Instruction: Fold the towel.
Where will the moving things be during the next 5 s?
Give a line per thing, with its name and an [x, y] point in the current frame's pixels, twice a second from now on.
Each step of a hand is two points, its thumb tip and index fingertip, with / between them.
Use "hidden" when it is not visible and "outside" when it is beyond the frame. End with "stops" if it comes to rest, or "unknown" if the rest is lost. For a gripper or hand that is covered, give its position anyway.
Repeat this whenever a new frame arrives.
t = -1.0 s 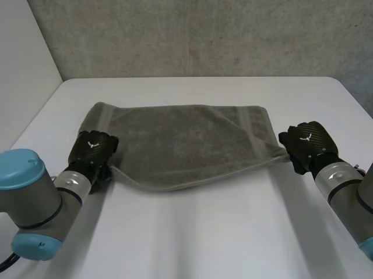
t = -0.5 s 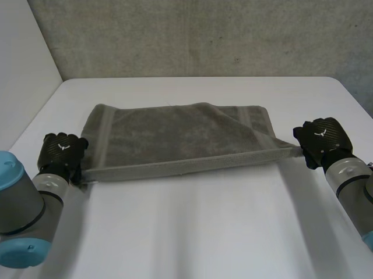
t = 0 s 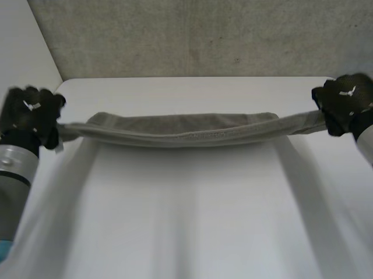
grey towel: [188, 130] [196, 158] [193, 158] [191, 158] [191, 157] [194, 158] [219, 163] [206, 164] [207, 164] [211, 163] [213, 164]
left black-gloved robot hand: [54, 142]/[62, 105] [60, 164]/[75, 130] [78, 158]/[91, 118] [93, 154]/[102, 108] [93, 160]/[95, 105] [106, 169]/[107, 113] [107, 171]/[110, 113] [114, 171]/[118, 113] [153, 176]/[167, 112] [146, 163]/[157, 96] [138, 154]/[145, 87]
right black-gloved robot hand: [331, 129]/[315, 98] [339, 141]/[309, 113] [318, 143]/[295, 110] [303, 153]/[284, 113] [312, 181]/[292, 140] [300, 164]/[287, 141] [255, 130]/[235, 104] [192, 174]/[167, 141] [277, 191]/[259, 164] [269, 153]/[251, 127] [271, 168]/[252, 130]

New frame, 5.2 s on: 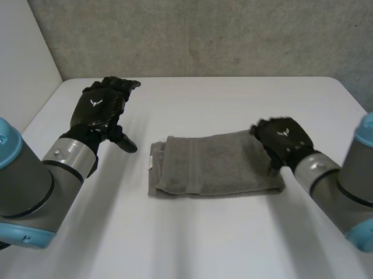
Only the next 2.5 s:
grey towel: [213, 165] [213, 164] [216, 165] [219, 169] [198, 171] [200, 172]
left black-gloved robot hand: [135, 151]/[140, 84] [138, 158]/[143, 93] [138, 157]/[143, 92] [138, 152]/[144, 85] [150, 146]/[156, 79] [176, 177]/[186, 118]
right black-gloved robot hand: [272, 173]/[252, 131] [280, 195]/[266, 166] [288, 185]/[275, 163] [278, 178]/[261, 156] [188, 197]/[167, 168] [214, 197]/[199, 156]

